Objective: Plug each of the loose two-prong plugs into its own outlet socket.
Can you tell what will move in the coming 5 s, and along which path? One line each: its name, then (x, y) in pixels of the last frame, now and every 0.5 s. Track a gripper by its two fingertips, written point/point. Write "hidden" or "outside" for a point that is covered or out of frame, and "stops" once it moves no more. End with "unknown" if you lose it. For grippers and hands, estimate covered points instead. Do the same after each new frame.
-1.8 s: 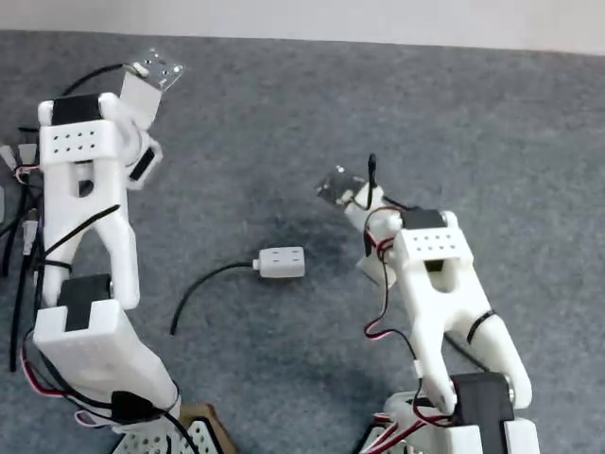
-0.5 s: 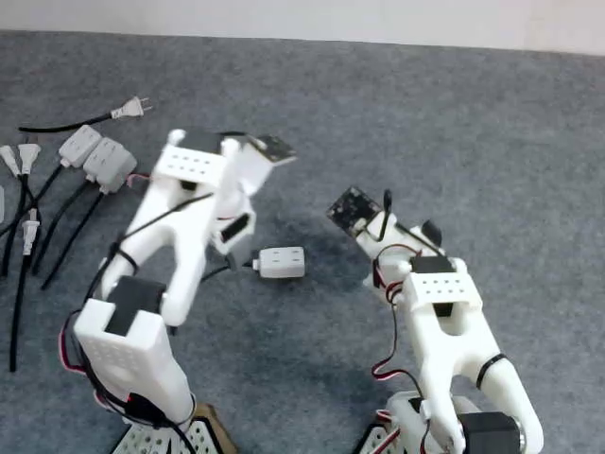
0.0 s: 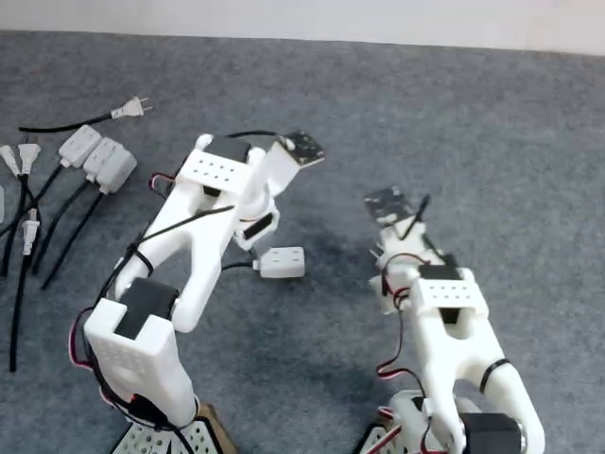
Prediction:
left gripper: (256, 259)/(235, 237) (268, 262)/(246, 238) (260, 226)/(233, 203) (196, 198)/(167, 178) (153, 189)/(123, 172) (124, 193)/(94, 179) (99, 197)/(70, 185) (93, 201)/(63, 189) (90, 202)/(59, 191) (85, 204)/(55, 193) (82, 205)/(52, 195)
right gripper: (386, 275)/(427, 253) (395, 280)/(432, 256) (395, 280)/(428, 257) (388, 277)/(421, 259) (384, 275)/(416, 257) (382, 274)/(412, 255) (379, 272)/(408, 251) (376, 263)/(405, 241) (370, 277)/(399, 255) (381, 281)/(409, 260) (381, 277)/(407, 255)

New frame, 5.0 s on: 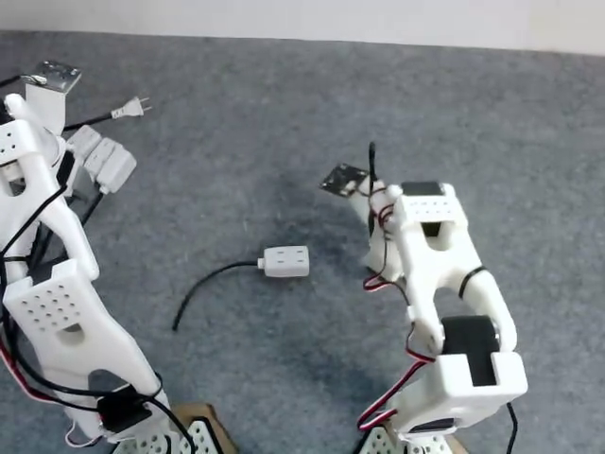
white two-prong plug with black cord: hidden (407, 283) (402, 287) (401, 288) (399, 291) (375, 269) (346, 238) (325, 220) (317, 224) (309, 220) (307, 210)
left gripper: (82, 205)/(52, 195) (82, 205)/(52, 195) (79, 206)/(50, 196) (77, 207)/(48, 197) (77, 207)/(47, 197) (124, 204)/(94, 189) (173, 205)/(144, 186) (209, 225)/(185, 208) (230, 227)/(211, 214) (222, 166)/(203, 158) (226, 120)/(209, 116)
right gripper: (381, 277)/(407, 255) (373, 283)/(398, 262) (376, 280)/(396, 265) (379, 278)/(394, 267) (381, 282)/(394, 271) (355, 249)/(368, 240) (324, 209)/(337, 201) (303, 189)/(316, 181) (295, 193)/(309, 185) (288, 189)/(301, 181) (286, 180)/(299, 172)

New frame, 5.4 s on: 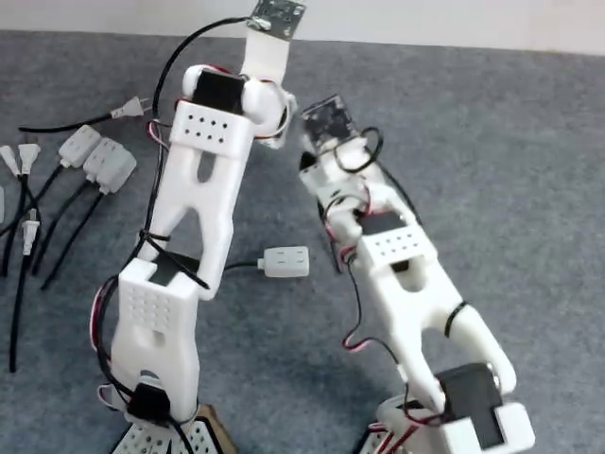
white two-prong plug with black cord: (320, 184) (318, 184) (311, 179) (307, 182) (330, 202) (359, 217) (361, 227) (359, 226) (351, 224) (347, 224) (343, 225)
left gripper: (267, 132)/(252, 127) (271, 132)/(258, 127) (271, 140)/(258, 134) (240, 146)/(224, 140) (203, 135)/(186, 131) (188, 141)/(171, 138) (175, 146)/(157, 143) (167, 148)/(149, 145) (176, 160)/(153, 154) (179, 165)/(155, 158) (178, 168)/(155, 160)
right gripper: (303, 156)/(318, 149) (300, 157)/(314, 149) (294, 155)/(308, 148) (290, 165)/(305, 157) (311, 181)/(325, 172) (336, 194)/(349, 184) (333, 208)/(347, 198) (334, 211)/(347, 201) (326, 211)/(339, 200) (320, 209)/(331, 197) (318, 210)/(329, 198)

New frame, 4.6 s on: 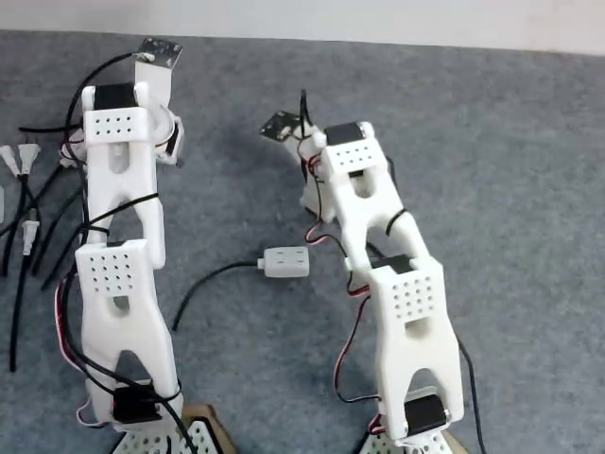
white two-prong plug with black cord: (346, 224) (342, 225) (338, 226) (308, 206) (280, 193) (278, 208) (296, 239) (300, 250) (313, 223) (319, 212) (319, 212)
left gripper: (180, 166)/(155, 158) (178, 168)/(155, 160) (177, 171)/(156, 163) (186, 190)/(162, 175) (192, 202)/(167, 184) (192, 203)/(166, 185) (193, 195)/(167, 178) (203, 180)/(177, 167) (224, 176)/(199, 165) (213, 137)/(187, 130) (204, 125)/(174, 119)
right gripper: (319, 209)/(330, 197) (318, 210)/(329, 198) (317, 212)/(328, 200) (281, 186)/(292, 175) (250, 170)/(261, 159) (246, 185)/(258, 173) (264, 219)/(276, 208) (275, 235)/(287, 224) (293, 208)/(306, 198) (301, 197)/(314, 187) (301, 197)/(314, 187)

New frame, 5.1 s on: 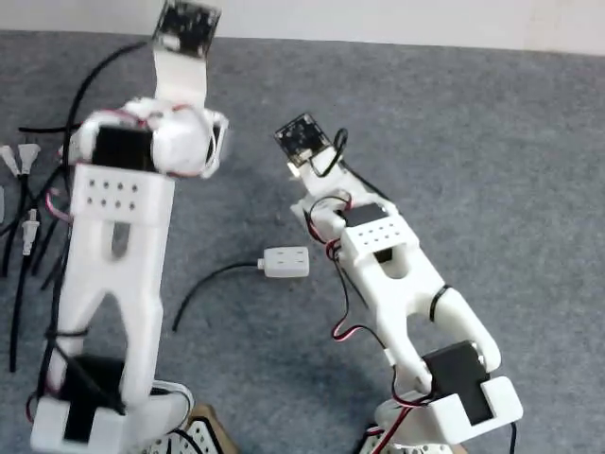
white two-prong plug with black cord: (319, 212) (302, 217) (295, 229) (286, 238) (281, 242) (281, 243) (275, 236) stops
left gripper: (203, 125)/(173, 119) (216, 182)/(190, 175) (220, 201)/(194, 193) (225, 207)/(200, 198) (233, 206)/(208, 197) (231, 203)/(206, 194) (223, 213)/(199, 204) (225, 199)/(199, 190) (229, 179)/(200, 170) (235, 164)/(204, 156) (246, 172)/(217, 166)
right gripper: (301, 197)/(314, 187) (284, 204)/(297, 194) (275, 216)/(287, 206) (265, 226)/(277, 215) (259, 230)/(271, 219) (260, 231)/(272, 220) (255, 223)/(268, 212) (254, 218)/(268, 209) (255, 216)/(270, 208) stops

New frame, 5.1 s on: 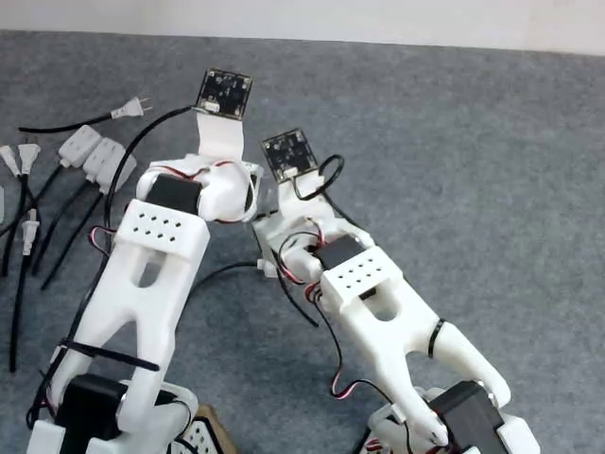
white two-prong plug with black cord: (274, 233) (278, 237) (279, 235) (273, 239) (276, 241) (294, 236) (300, 242) stops
left gripper: (249, 174)/(219, 167) (232, 196)/(203, 191) (226, 186)/(198, 181) (225, 178)/(196, 173) (226, 192)/(197, 187) (215, 208)/(187, 204) (192, 205)/(163, 202) (170, 203)/(142, 200) (161, 202)/(133, 200) (157, 204)/(129, 201) (155, 204)/(127, 201)
right gripper: (259, 214)/(274, 207) (263, 219)/(278, 213) (265, 217)/(280, 210) (257, 221)/(271, 214) (252, 229)/(265, 219) (267, 232)/(278, 221) (275, 238)/(285, 227) (276, 241)/(284, 228) stops

